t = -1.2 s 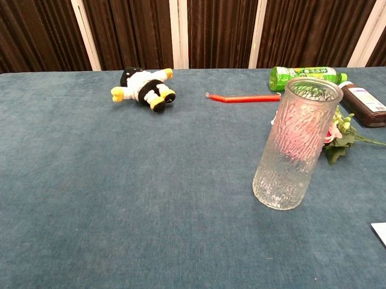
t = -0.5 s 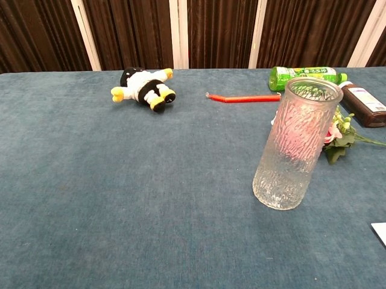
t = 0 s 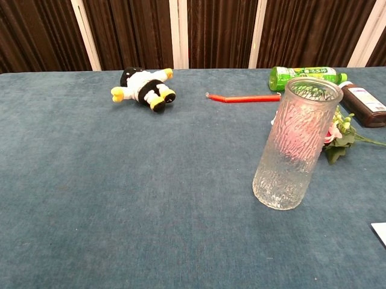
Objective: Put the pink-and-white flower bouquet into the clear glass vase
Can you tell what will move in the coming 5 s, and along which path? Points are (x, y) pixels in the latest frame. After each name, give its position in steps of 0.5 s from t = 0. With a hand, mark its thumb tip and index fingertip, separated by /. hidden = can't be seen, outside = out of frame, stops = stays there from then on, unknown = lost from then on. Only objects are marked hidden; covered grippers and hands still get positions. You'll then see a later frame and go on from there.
pink-and-white flower bouquet: (318, 131) (318, 131) (318, 131) (318, 131) (318, 131) (318, 129) (320, 97) (330, 33) (343, 5) (321, 4) (329, 10)
five-fingered robot hand: outside outside (373, 138)/(342, 89) (324, 148)/(298, 101) (318, 149)/(291, 115) (316, 143)/(292, 121) (313, 107)/(297, 89) (312, 52)/(305, 29) outside outside outside

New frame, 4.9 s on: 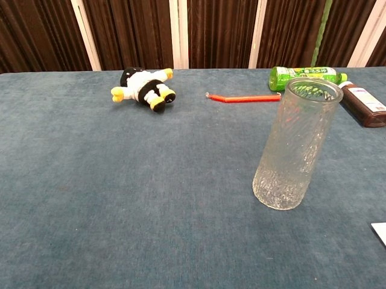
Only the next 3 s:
pink-and-white flower bouquet: (326, 9) (340, 12) (339, 27) (329, 53) (329, 59) stops
five-fingered robot hand: outside outside outside (328, 14)/(297, 20) (354, 31)/(340, 9) outside outside

